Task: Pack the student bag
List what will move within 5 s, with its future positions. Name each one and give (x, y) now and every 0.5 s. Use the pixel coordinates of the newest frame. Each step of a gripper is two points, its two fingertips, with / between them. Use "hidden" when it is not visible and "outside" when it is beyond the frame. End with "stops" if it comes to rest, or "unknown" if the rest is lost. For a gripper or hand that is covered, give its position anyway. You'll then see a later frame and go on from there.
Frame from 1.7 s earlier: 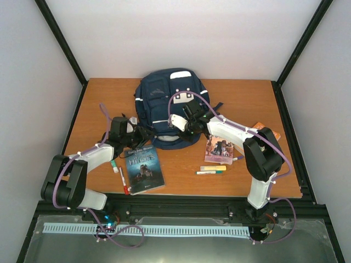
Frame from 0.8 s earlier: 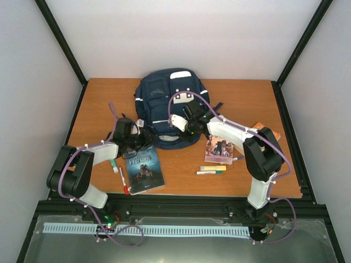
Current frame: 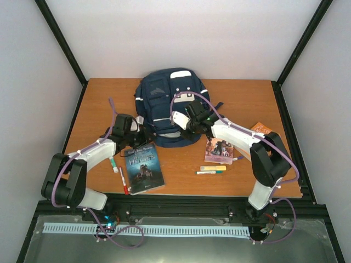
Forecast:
robot's left gripper: (154, 138)/(154, 137) (154, 127)/(154, 127) (153, 124)/(153, 124) (144, 116)/(144, 116) (142, 109)/(143, 108) (141, 113)/(149, 107) (147, 126)/(156, 124) (171, 148)/(181, 149) (189, 142)/(199, 141) (197, 143)/(206, 139) (205, 143)/(213, 138)
robot's right gripper: (181, 130)/(181, 129) (185, 127)/(185, 127) (188, 120)/(188, 120) (190, 118)/(190, 118) (191, 117)/(191, 117) (191, 121)/(192, 120) (197, 141)/(201, 132) (222, 146)/(229, 139) (229, 134)/(238, 130) (227, 137)/(235, 134) (224, 139)/(230, 138)

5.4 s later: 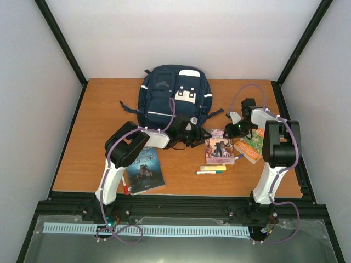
pink book: (219, 146) (218, 146) (219, 146) (217, 145) (217, 144) (217, 143) (208, 141) (200, 139) (194, 138) (194, 134) (195, 132)
robot's left gripper: (206, 142)/(212, 137) (206, 135)/(211, 130) (204, 141)/(210, 135) (204, 141)/(210, 135) (202, 142)/(208, 137) (208, 139)/(209, 138) (191, 112)/(191, 112) (188, 122)/(188, 122) (188, 131)/(188, 131) (187, 127)/(187, 127) (190, 126)/(191, 129)
robot's right gripper: (223, 137)/(229, 137) (220, 137)/(226, 136) (221, 136)/(227, 135) (221, 134)/(223, 134) (217, 128)/(218, 128) (216, 130)/(220, 130) (225, 122)/(234, 121) (222, 120)/(229, 108) (207, 133)/(206, 121) (205, 123)/(205, 123) (205, 120)/(205, 120)

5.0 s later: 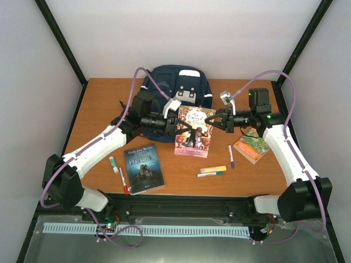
navy backpack: (174, 104) (174, 104) (174, 104) (174, 104) (174, 104) (176, 104) (184, 106) (185, 109) stops
pink book: (195, 131) (194, 128) (196, 123) (204, 118) (211, 119) (212, 119) (214, 118) (222, 116) (235, 112) (244, 111) (244, 111)
robot's left gripper: (190, 126)/(192, 129) (192, 124)/(192, 124) (192, 121)/(192, 121) (164, 102)/(175, 101) (134, 117)/(144, 110) (146, 119)/(147, 119) (166, 129)/(166, 129) (162, 141)/(169, 139) (189, 122)/(196, 125) (197, 133)/(202, 138) (197, 135)/(202, 141)
robot's right gripper: (205, 120)/(205, 120) (205, 121)/(205, 116) (203, 125)/(203, 124) (211, 124)/(211, 124) (216, 122)/(217, 121) (216, 121)/(217, 121) (221, 120)/(221, 120) (226, 119)/(226, 119) (241, 115)/(241, 115) (247, 114)/(248, 114) (247, 115)/(247, 115)

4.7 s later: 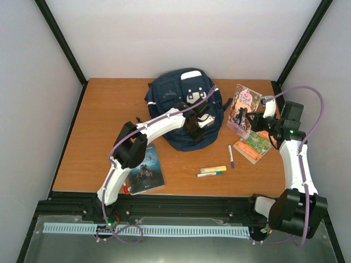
navy backpack: (185, 109) (185, 109) (186, 107) (186, 106) (187, 106) (188, 109) (190, 112) (188, 113) (185, 118) stops
pink book: (244, 111) (244, 111) (239, 110) (229, 123) (209, 137) (196, 134) (193, 126) (192, 124) (188, 129) stops
robot's left gripper: (196, 134)/(201, 139) (197, 136)/(200, 139) (200, 121)/(200, 121) (199, 102)/(199, 102) (202, 99)/(202, 99) (200, 105)/(200, 105) (201, 103)/(201, 103) (195, 105)/(195, 105) (188, 107)/(188, 107) stops
robot's right gripper: (247, 115)/(248, 114) (247, 115)/(247, 115) (245, 109)/(246, 109) (236, 124)/(236, 124) (214, 142)/(214, 142) (201, 132)/(202, 132) (198, 124)/(198, 124) (199, 121)/(204, 124) (206, 135)/(210, 132) (193, 144)/(195, 136) (191, 146)/(191, 136)

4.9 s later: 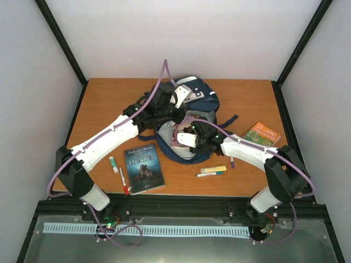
pink book: (186, 130) (186, 128) (186, 127) (187, 124) (187, 120) (187, 118) hidden hidden hidden hidden hidden
robot's left gripper: (187, 106)/(187, 106) (187, 106)/(187, 106) (187, 107)/(187, 107) (188, 107)/(188, 107) (188, 108)/(188, 108) (191, 112)/(191, 112) (190, 137)/(191, 138) (190, 136)/(199, 141) (211, 132)/(221, 137) (217, 130)/(228, 133) (217, 134)/(228, 137)
robot's right gripper: (191, 146)/(192, 137) (189, 147)/(188, 133) (191, 146)/(191, 135) (190, 133)/(189, 128) (191, 133)/(190, 127) (201, 145)/(202, 135) (235, 142)/(243, 135) (254, 147)/(264, 144) (267, 152)/(279, 151) (269, 144)/(280, 146) (262, 147)/(272, 148)

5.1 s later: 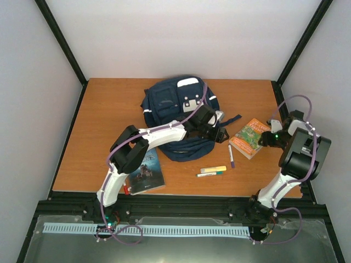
orange and green book: (252, 139) (243, 132) (244, 131) (242, 132) (241, 133) (240, 134) (240, 134) (240, 134) (241, 133) stops
purple-capped marker: (231, 156) (231, 156) (231, 157) (231, 160) (232, 163) stops
robot's left gripper: (218, 135)/(229, 138) (220, 134)/(231, 137) (222, 131)/(234, 133) (224, 128)/(237, 130) (227, 139)/(237, 140) (222, 151)/(233, 153) (218, 144)/(230, 142) (220, 141)/(231, 135) (227, 138)/(238, 133) (233, 136)/(238, 133) (236, 136)/(239, 135)
robot's right gripper: (259, 143)/(268, 144) (251, 135)/(259, 133) (251, 134)/(261, 134) (250, 134)/(259, 134) (246, 133)/(254, 133) (242, 135)/(250, 135) (246, 133)/(251, 133) (249, 134)/(249, 134) (250, 132)/(250, 133) (250, 132)/(251, 132) (256, 134)/(260, 135)

